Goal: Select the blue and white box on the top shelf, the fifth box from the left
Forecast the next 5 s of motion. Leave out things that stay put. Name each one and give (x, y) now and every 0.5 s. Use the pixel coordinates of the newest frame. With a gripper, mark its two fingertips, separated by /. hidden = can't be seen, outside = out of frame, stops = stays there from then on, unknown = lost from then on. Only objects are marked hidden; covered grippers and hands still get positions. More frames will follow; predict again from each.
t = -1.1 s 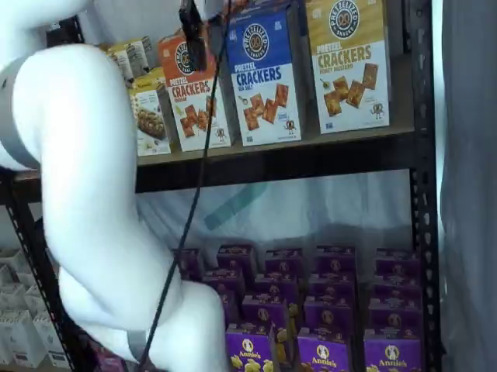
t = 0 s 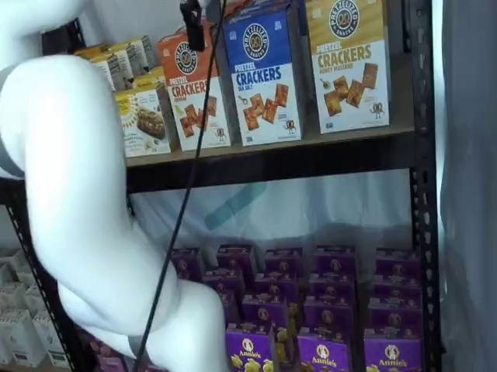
black two-finger gripper: (197, 51)/(211, 39) (214, 39)/(222, 27) (235, 37)/(239, 24) (243, 40)/(246, 26) (246, 33)/(249, 20) (250, 36)/(253, 22) (251, 40)/(254, 26) (251, 48)/(254, 34) (249, 55)/(253, 40) stops

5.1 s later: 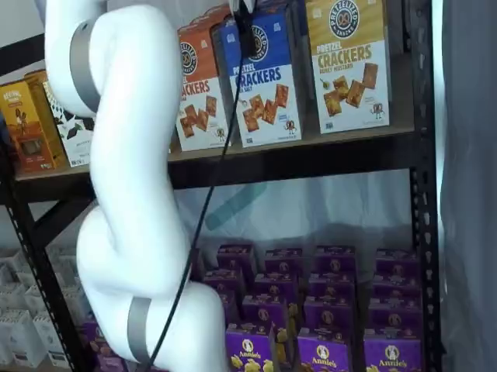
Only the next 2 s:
blue and white pretzel crackers box: (262, 80) (259, 80) (252, 80) (244, 84) (238, 98)
black two-finger gripper: (248, 57)/(252, 43) (243, 54)/(248, 41) (238, 54)/(243, 41) (229, 56)/(236, 44) (221, 70)/(231, 57)

